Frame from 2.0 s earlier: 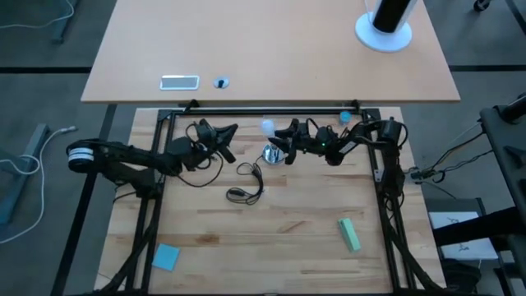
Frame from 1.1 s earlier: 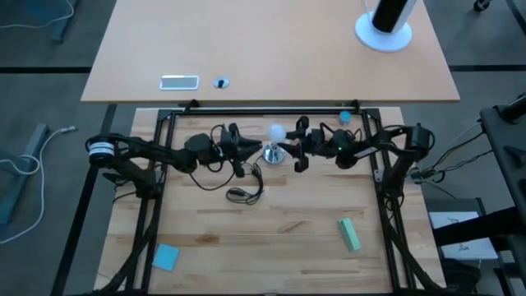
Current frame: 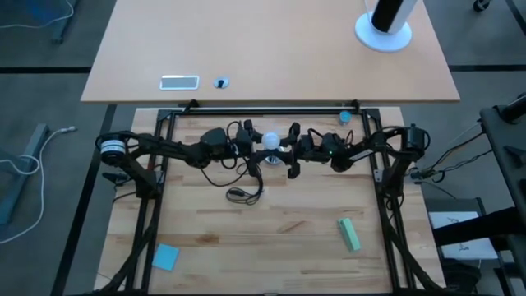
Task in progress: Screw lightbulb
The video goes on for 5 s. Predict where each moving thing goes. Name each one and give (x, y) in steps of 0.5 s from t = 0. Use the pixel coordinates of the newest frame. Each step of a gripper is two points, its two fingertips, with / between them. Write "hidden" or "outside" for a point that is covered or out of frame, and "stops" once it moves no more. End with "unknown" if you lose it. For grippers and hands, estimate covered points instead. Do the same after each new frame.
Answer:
white lightbulb: (270, 141) (269, 137) (268, 143) (271, 145) (271, 145) (271, 145) (274, 141) (278, 137) (282, 132) (276, 137) (273, 141)
robot's left gripper: (276, 139)/(278, 149) (273, 132)/(276, 141) (268, 142)/(270, 151) (272, 143)/(273, 152) (274, 143)/(276, 152) (274, 143)/(276, 152) (271, 142)/(273, 150) (267, 143)/(270, 151) (264, 128)/(268, 135) (265, 130)/(268, 134) (267, 134)/(269, 137)
robot's right gripper: (269, 151)/(270, 144) (271, 149)/(273, 141) (285, 146)/(289, 134) (274, 153)/(278, 135) (268, 155)/(271, 138) (268, 152)/(271, 138) (270, 143)/(273, 132) (278, 136)/(283, 127) (279, 139)/(283, 131) (272, 145)/(276, 136) (272, 149)/(275, 139)

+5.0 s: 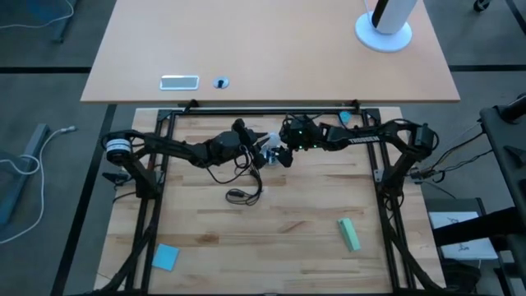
white lightbulb: (273, 141) (272, 141) (277, 136) (281, 131) (285, 128) (286, 132) (296, 137) (301, 139) (300, 136) (290, 139) (279, 142)
robot's left gripper: (267, 134)/(269, 137) (269, 133)/(270, 136) (268, 132)/(270, 135) (268, 132)/(269, 136) (267, 133)/(269, 135) (266, 135)/(268, 138) (266, 135)/(268, 138) (267, 136)/(268, 138) (271, 144)/(272, 146) (278, 144)/(280, 152) (278, 136)/(283, 150)
robot's right gripper: (272, 149)/(275, 139) (272, 149)/(275, 141) (275, 152)/(278, 144) (282, 146)/(286, 137) (286, 124)/(293, 118) (283, 135)/(288, 127) (289, 145)/(292, 136) (290, 146)/(291, 141) (284, 134)/(285, 130) (280, 138)/(281, 133) (276, 138)/(276, 134)

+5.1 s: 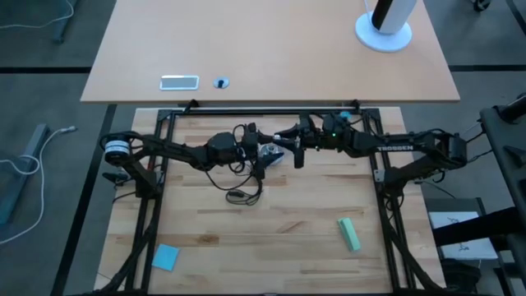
white lightbulb: (277, 143) (274, 148) (274, 149) (274, 150) (265, 147) (259, 144) (259, 146) (262, 146) (227, 186) (199, 193) (185, 191)
robot's left gripper: (280, 139)/(283, 153) (281, 142)/(283, 152) (281, 142)/(283, 151) (280, 143)/(282, 151) (262, 137)/(263, 146) (257, 136)/(258, 145) (256, 137)/(256, 146) (256, 140)/(256, 150) (255, 144)/(255, 148) (244, 156)/(244, 158) (214, 161)/(214, 162)
robot's right gripper: (274, 139)/(275, 135) (270, 144)/(271, 140) (270, 146)/(271, 137) (276, 137)/(277, 130) (292, 145)/(292, 139) (271, 153)/(271, 142) (258, 159)/(258, 142) (259, 157)/(259, 140) (253, 159)/(253, 141) (260, 169)/(261, 156) (259, 169)/(260, 158)

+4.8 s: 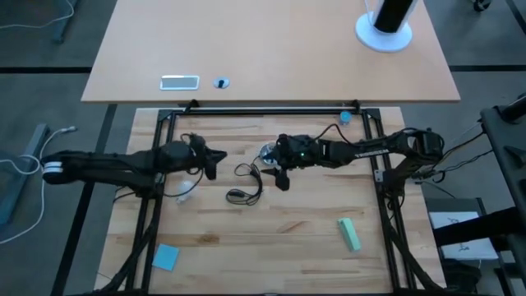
white lightbulb: (185, 191) hidden hidden hidden hidden hidden hidden hidden hidden (202, 171) (221, 171)
robot's left gripper: (226, 153)/(227, 154) (210, 185)/(210, 185) (184, 194)/(186, 197) (170, 195)/(181, 204) (176, 197)/(187, 204) (180, 184)/(188, 190) (186, 180)/(194, 185) (191, 182)/(201, 188) (193, 189)/(200, 193) (197, 183)/(201, 186) (230, 172)/(232, 177)

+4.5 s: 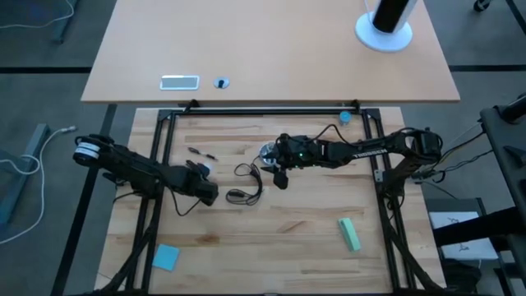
white lightbulb: (202, 171) (221, 171) (239, 170) (251, 170) (253, 168) (255, 166) (259, 160) (268, 148) (277, 136) (276, 139) (274, 141)
robot's left gripper: (197, 183)/(201, 186) (230, 172)/(232, 177) (234, 173)/(236, 178) (241, 168)/(243, 172) (246, 165)/(248, 170) (246, 165)/(248, 171) (244, 166)/(246, 171) (245, 165)/(247, 169) (246, 161)/(248, 166) (246, 157)/(249, 163) (254, 159)/(256, 163)
robot's right gripper: (261, 168)/(263, 158) (259, 172)/(259, 161) (256, 177)/(256, 159) (256, 179)/(256, 160) (254, 179)/(254, 161) (253, 175)/(254, 161) (264, 160)/(268, 149) (275, 145)/(279, 135) (274, 146)/(278, 137) (271, 150)/(275, 141) (272, 152)/(276, 143)

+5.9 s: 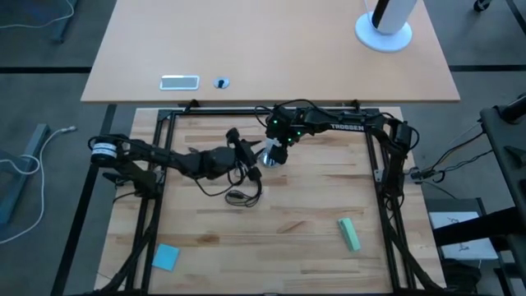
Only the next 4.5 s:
robot's right gripper: (272, 153)/(276, 142) (271, 153)/(275, 141) (271, 153)/(276, 141) (274, 153)/(279, 142) (281, 151)/(285, 140) (279, 141)/(281, 136) stops

